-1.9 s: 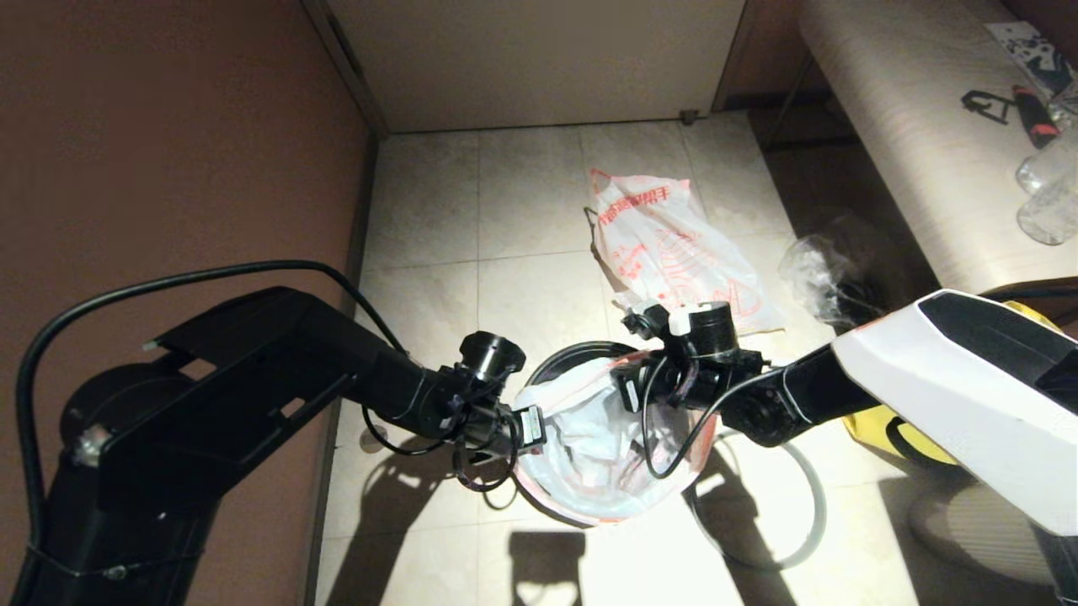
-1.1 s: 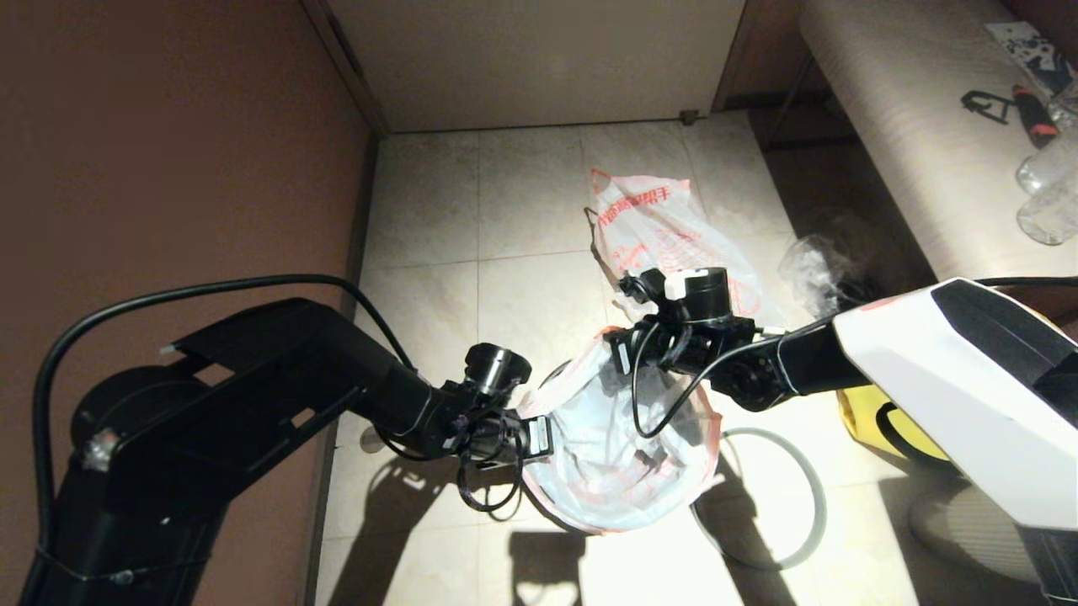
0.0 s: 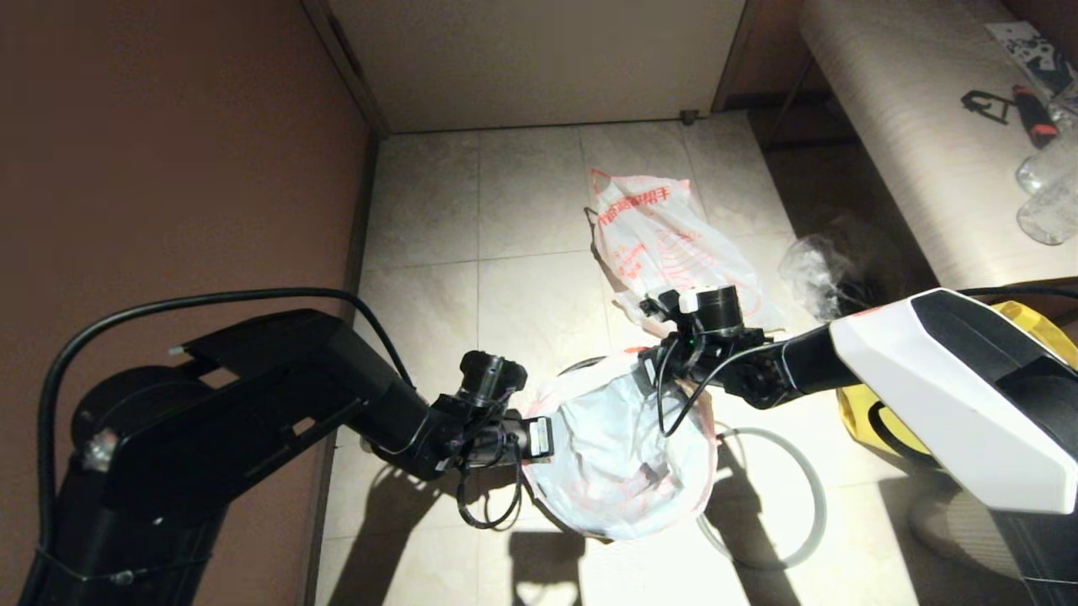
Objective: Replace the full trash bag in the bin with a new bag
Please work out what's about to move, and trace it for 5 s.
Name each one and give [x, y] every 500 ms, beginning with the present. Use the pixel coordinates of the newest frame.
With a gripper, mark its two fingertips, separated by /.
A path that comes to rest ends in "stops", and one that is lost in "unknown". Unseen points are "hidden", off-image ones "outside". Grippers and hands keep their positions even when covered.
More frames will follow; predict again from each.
robot's right gripper: [643, 351]/[644, 350] [639, 333]/[640, 333] [617, 377]/[618, 377] [629, 347]/[630, 346] [632, 372]/[633, 371] [610, 394]/[611, 394] [593, 388]/[594, 387] [586, 384]/[588, 383] [583, 369]/[584, 369] [592, 357]/[593, 356] [609, 352]/[610, 352]

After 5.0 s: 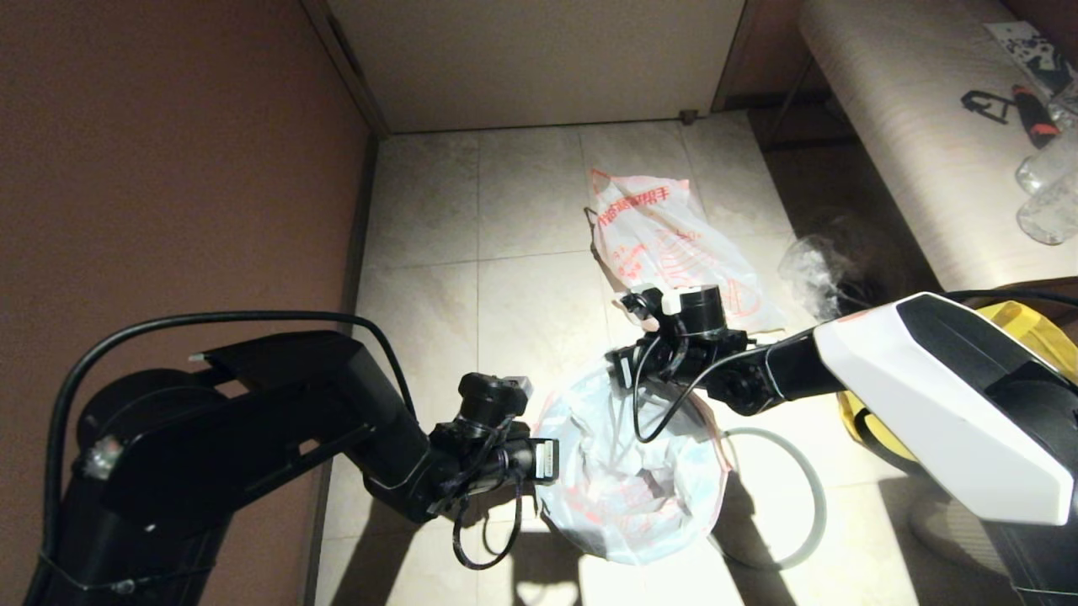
white plastic trash bag: [630, 461] [624, 453] [612, 436] stops
round black trash bin: [628, 463] [622, 455] [612, 439] [605, 428] stops
robot's left gripper: [550, 452]/[555, 452] [546, 435]/[551, 435] [537, 423]/[542, 422] [528, 413]/[533, 413] [529, 415]/[534, 414] [529, 415]/[534, 415] [528, 416]/[533, 415] [528, 416]/[533, 416] [528, 416]/[533, 416] [517, 416]/[544, 416] [510, 405]/[556, 414]
robot's right gripper: [609, 352]/[610, 352] [631, 358]/[631, 357] [651, 380]/[652, 379] [659, 384]/[660, 384] [673, 373]/[674, 373] [681, 384]/[681, 384] [696, 396]/[697, 395] [690, 422]/[691, 422] [709, 419]/[710, 419] [740, 419]/[741, 418] [768, 425]/[769, 425]

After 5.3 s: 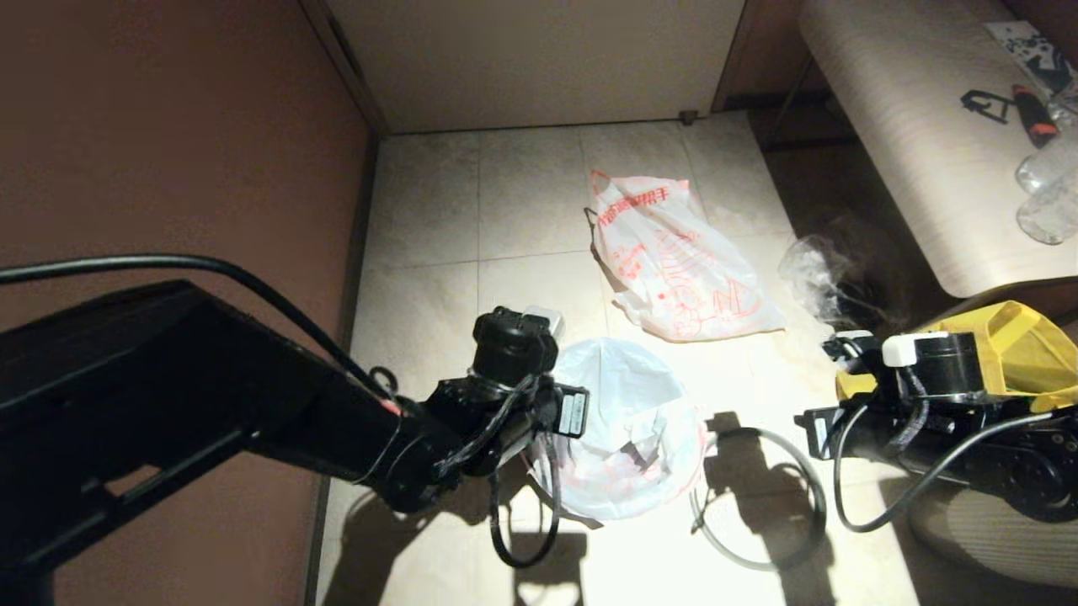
robot's left gripper: [554, 386]/[577, 392] [600, 425]/[601, 426] [589, 460]/[590, 460] [605, 442]/[606, 443] [603, 404]/[604, 404] [431, 426]/[432, 426] [442, 424]/[443, 424] [461, 430]/[462, 430] stops
robot's right gripper: [800, 417]/[801, 416] [831, 379]/[833, 379] [842, 357]/[844, 358] [838, 383]/[840, 383] [853, 453]/[854, 454] [844, 478]/[845, 478] [829, 490]/[830, 490] [813, 462]/[814, 461] [794, 468]/[810, 463] [791, 467]/[825, 457] [812, 476]/[814, 475]

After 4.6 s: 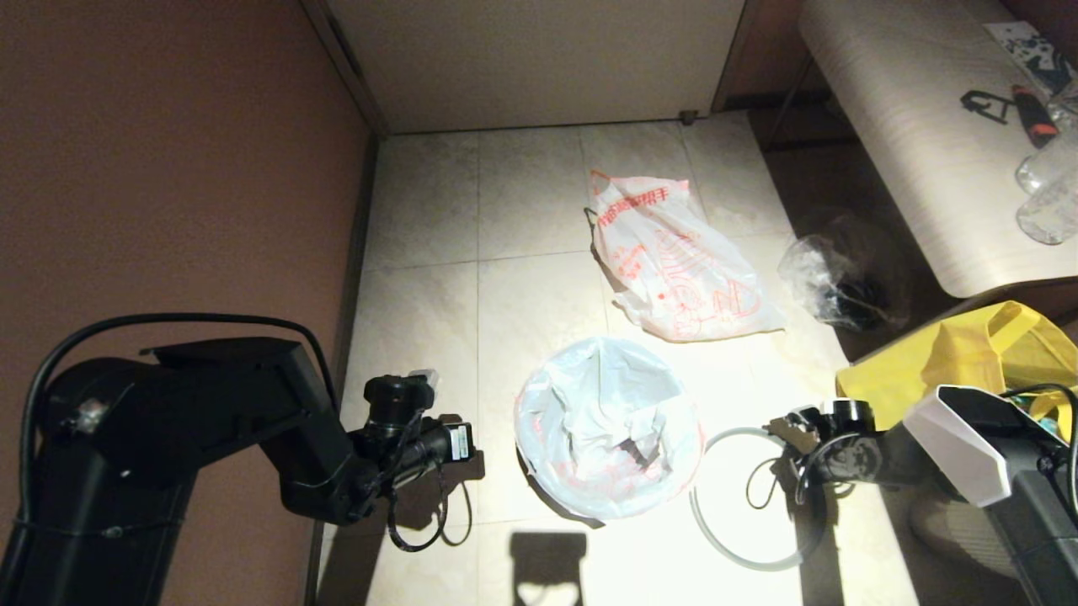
grey bin rim ring: [758, 498] [757, 498] [768, 495] [799, 486] [834, 467] [883, 419] [763, 417] [673, 420] [630, 425] [609, 426] [608, 425]
robot's right gripper: [795, 470]/[824, 461] [812, 476]/[814, 476] [838, 480]/[840, 479] [877, 460]/[879, 459] [919, 428]/[922, 427] [994, 374]/[997, 373] [913, 357]/[917, 356] [753, 393]/[755, 392] [698, 404]/[700, 403] [691, 397]/[692, 397] [690, 397]/[692, 396]

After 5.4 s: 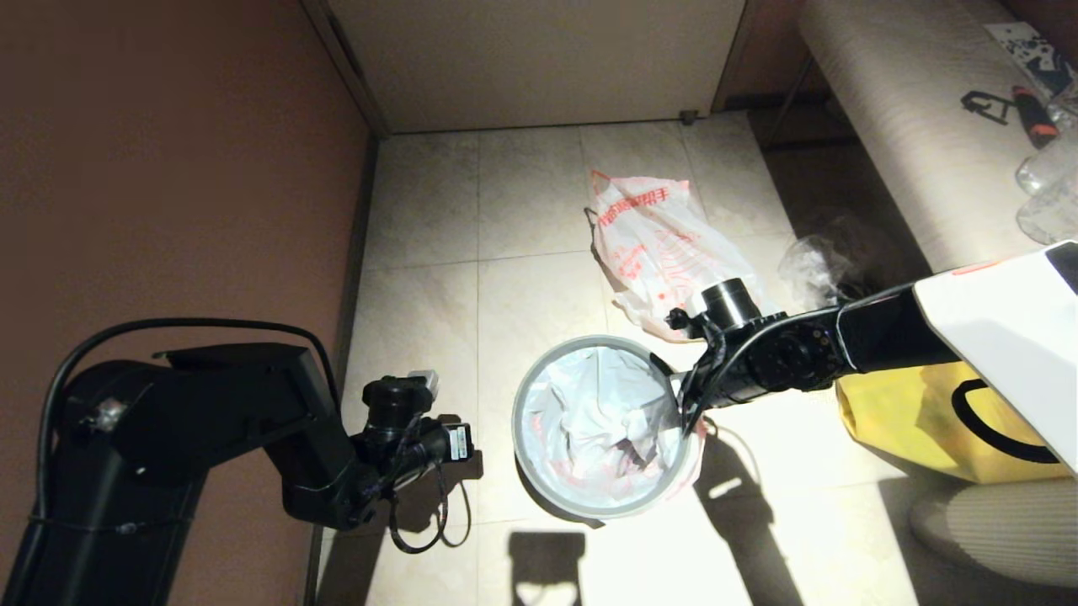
robot's left gripper: [461, 431]/[462, 431] [461, 431]/[462, 431] [461, 431]/[462, 431] [461, 431]/[462, 431] [461, 432]/[462, 432] [461, 432]/[461, 432] [461, 432]/[462, 432] [455, 429]/[456, 429] [453, 389]/[454, 389] [487, 401]/[488, 401] [498, 439]/[498, 439]

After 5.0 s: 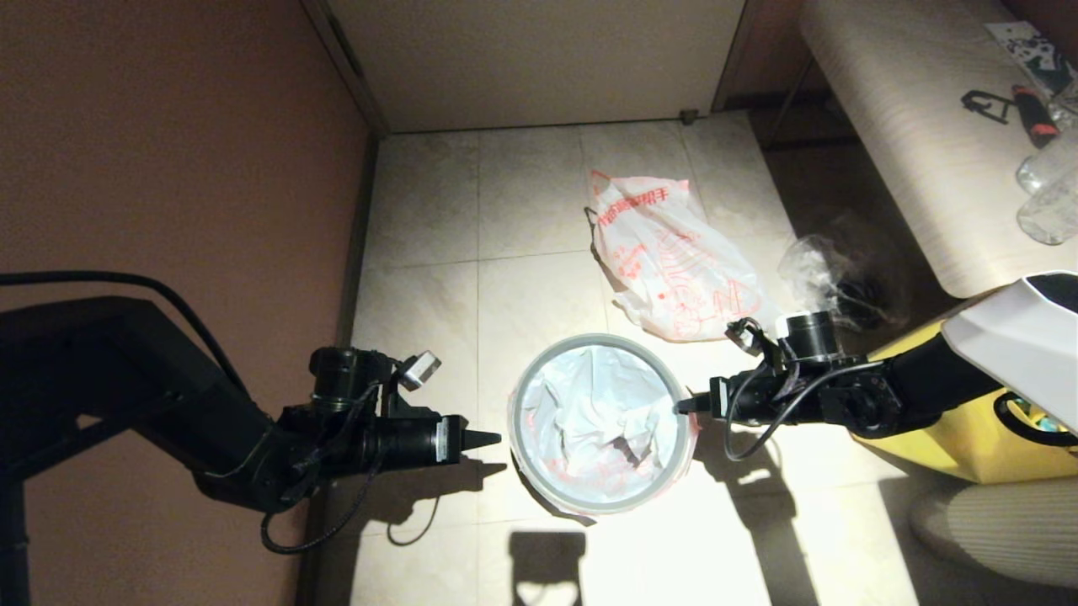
robot's left gripper: [498, 439]/[498, 439] [515, 449]/[516, 449] [528, 419]/[529, 419] [529, 422]/[530, 422] [528, 419]/[528, 419] [510, 331]/[511, 331] [369, 309]/[371, 309] [151, 363]/[154, 363] outside outside outside
robot's right gripper: [680, 405]/[680, 405] [682, 404]/[683, 404] [682, 400]/[683, 400] [674, 409]/[674, 410] [677, 398]/[678, 398] [742, 357]/[743, 357] [935, 377]/[936, 377] outside outside outside outside

